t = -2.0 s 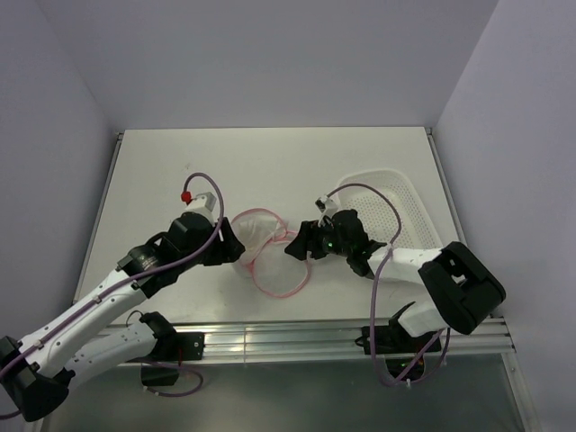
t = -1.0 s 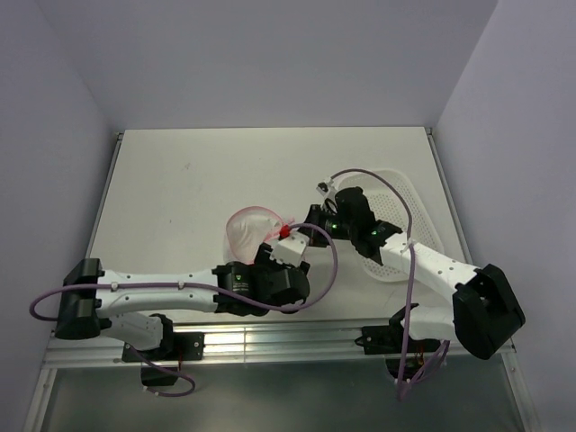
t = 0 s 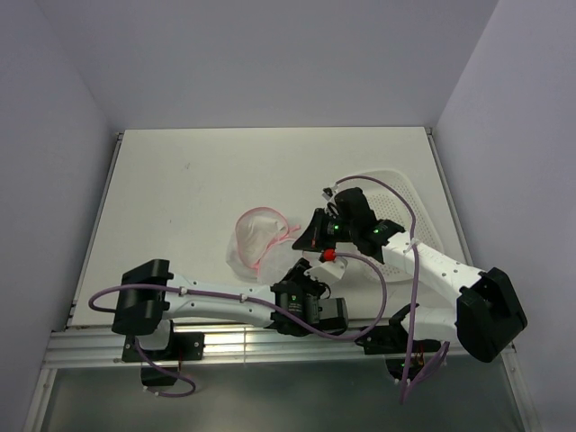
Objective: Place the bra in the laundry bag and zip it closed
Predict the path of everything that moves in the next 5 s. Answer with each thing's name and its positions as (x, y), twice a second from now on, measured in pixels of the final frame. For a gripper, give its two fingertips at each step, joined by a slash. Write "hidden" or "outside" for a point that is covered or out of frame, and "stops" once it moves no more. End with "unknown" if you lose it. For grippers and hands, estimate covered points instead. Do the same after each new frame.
white mesh laundry bag with pink trim: (264, 247) (272, 243) (290, 245) (292, 246) (288, 242) (289, 243) (289, 244) (289, 245) (289, 246) (299, 238) (305, 235)
robot's left gripper: (291, 270)/(303, 278) (291, 270)/(291, 270) (284, 245)/(284, 245) (274, 244)/(274, 244) (269, 231)/(269, 231) (269, 234)/(269, 234) (268, 235)/(268, 235) (266, 235)/(266, 235) (264, 217)/(267, 217) (248, 201)/(263, 200) (284, 253)/(293, 256)
robot's right gripper: (294, 246)/(294, 246) (293, 244)/(296, 245) (296, 209)/(314, 213) (313, 227)/(331, 230) (310, 251)/(325, 252) (304, 248)/(317, 249) (303, 246)/(314, 248) (306, 246)/(308, 246) (306, 245)/(306, 245) (302, 218)/(302, 218) (304, 220)/(304, 220)

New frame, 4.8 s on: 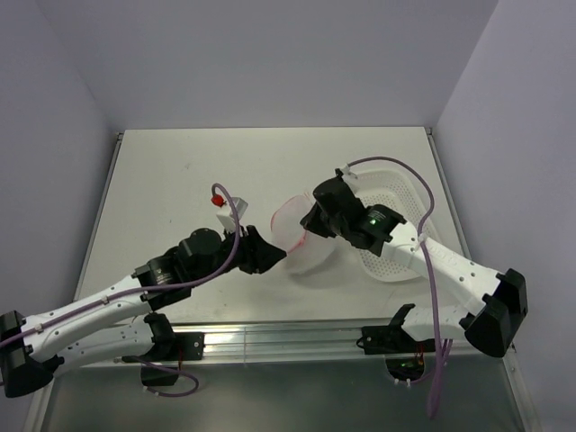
white mesh laundry bag with pink trim: (303, 235) (310, 237) (313, 237) (315, 238) (313, 238) (311, 238) (308, 237) (299, 234) (290, 227) (276, 226) (280, 235)
robot's left gripper: (276, 249)/(285, 251) (298, 253)/(307, 257) (308, 256)/(319, 259) (302, 244)/(312, 247) (299, 237)/(307, 240) (302, 239)/(305, 240) (302, 241)/(302, 241) (292, 243)/(292, 243) (280, 254)/(280, 254) (271, 251)/(271, 251) (278, 261)/(278, 261)
robot's right gripper: (304, 221)/(304, 221) (308, 222)/(308, 222) (309, 223)/(309, 223) (307, 220)/(307, 220) (306, 223)/(306, 223) (305, 225)/(305, 225) (302, 224)/(302, 224) (295, 221)/(295, 221) (295, 209)/(295, 209) (274, 200)/(274, 200) (275, 197)/(297, 200)

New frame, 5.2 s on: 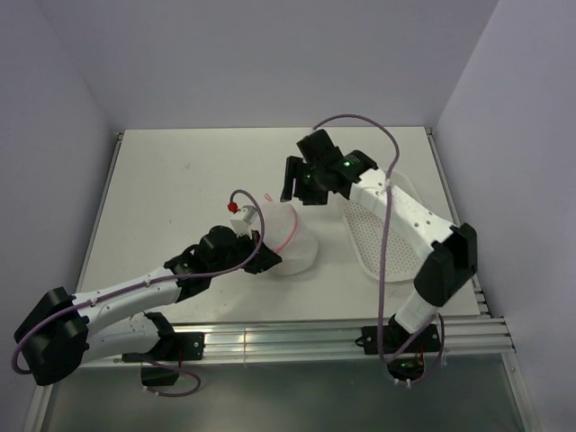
white mesh laundry bag with pink trim: (284, 239) (287, 238) (287, 238) (287, 238) (284, 236) (283, 228) (263, 228) (249, 228) stops
robot's left gripper: (281, 258)/(281, 258) (287, 255)/(287, 255) (288, 256)/(288, 256) (288, 256)/(288, 256) (282, 256)/(282, 256) (258, 245)/(258, 245) (242, 237)/(242, 237) (257, 249)/(257, 249) (263, 242)/(263, 242) stops
robot's right gripper: (282, 199)/(303, 203) (291, 243)/(309, 250) (282, 237)/(296, 249) (283, 240)/(290, 246) (287, 240)/(287, 240) (295, 216)/(295, 216) (284, 195)/(284, 195) (275, 179)/(290, 185) (271, 224)/(285, 229) (259, 222)/(270, 233) (256, 225)/(264, 235)

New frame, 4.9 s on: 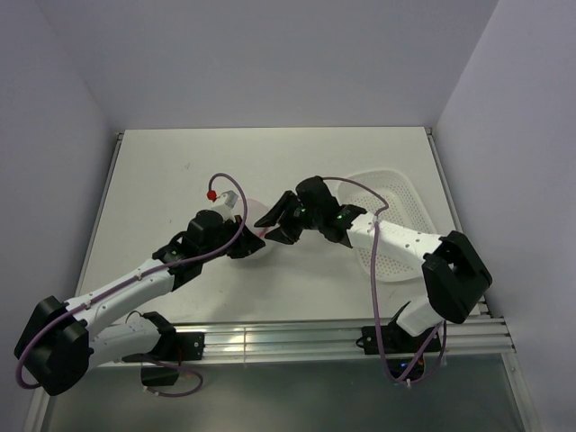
white mesh laundry bag with pink trim: (247, 229) (246, 229) (249, 223) (254, 220) (255, 221) (256, 221) (254, 217) (268, 211) (283, 208) stops
robot's left gripper: (264, 243)/(264, 243) (263, 243)/(263, 243) (247, 241)/(247, 241) (230, 239)/(230, 239) (228, 237)/(228, 237) (227, 235)/(227, 235) (224, 231)/(224, 231) (201, 238)/(214, 228) (198, 226)/(212, 217) (192, 209)/(215, 197) (190, 210)/(214, 200)
robot's right gripper: (256, 224)/(265, 235) (259, 231)/(259, 231) (268, 220)/(268, 220) (271, 208)/(271, 208) (275, 213)/(275, 213) (276, 212)/(276, 212) (273, 207)/(273, 207) (286, 197)/(289, 199) (279, 189)/(301, 198) (308, 173)/(334, 179) (344, 200)/(371, 206)

